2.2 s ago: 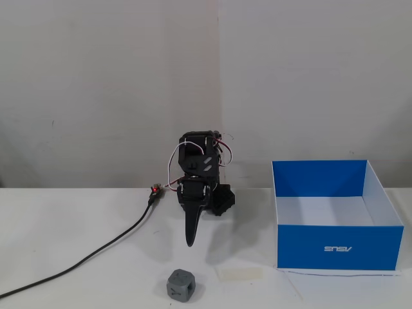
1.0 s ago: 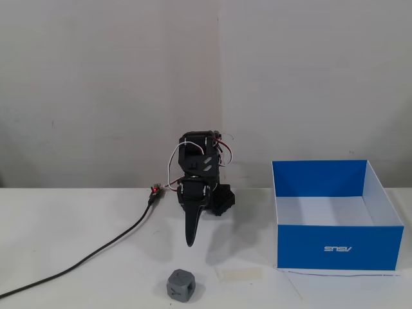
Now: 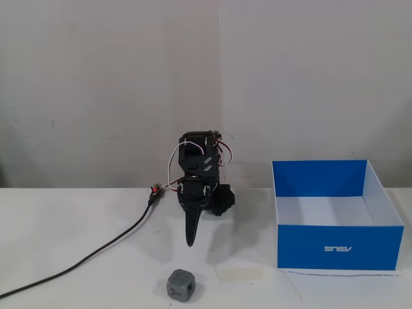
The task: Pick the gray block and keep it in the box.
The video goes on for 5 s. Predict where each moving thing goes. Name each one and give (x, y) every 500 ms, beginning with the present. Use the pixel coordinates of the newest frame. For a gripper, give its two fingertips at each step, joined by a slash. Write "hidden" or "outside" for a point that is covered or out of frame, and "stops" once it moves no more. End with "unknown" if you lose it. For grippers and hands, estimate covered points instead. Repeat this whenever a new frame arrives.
gray block: (181, 285) (181, 285) (181, 285) (181, 285) (181, 285) (181, 285) (181, 285) (182, 284) (183, 283) (188, 276) (211, 249)
black gripper: (190, 245)/(191, 243) (189, 244)/(191, 241) (189, 242)/(190, 240) (187, 244)/(190, 241) (182, 255)/(192, 248) (177, 271)/(192, 260) (174, 283)/(191, 270) (173, 291)/(189, 275) (173, 295)/(188, 279) (178, 289)/(191, 274) (206, 261)/(212, 250)

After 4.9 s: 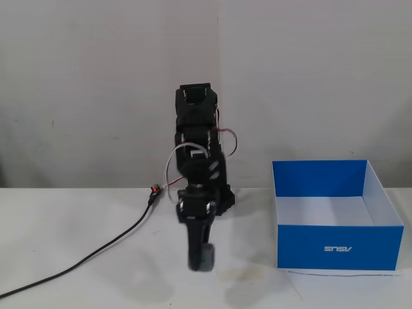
gray block: (202, 257) (251, 220) (301, 183) (328, 179) hidden hidden hidden hidden hidden hidden hidden
black gripper: (194, 270)/(203, 257) (253, 228)/(248, 222) (312, 187)/(292, 187) (341, 179)/(316, 181) (337, 189)/(318, 190) (302, 200)/(293, 201) (261, 214)/(258, 214) (227, 228)/(226, 227) (193, 242)/(194, 239) (188, 245)/(189, 243) (187, 246)/(188, 243)

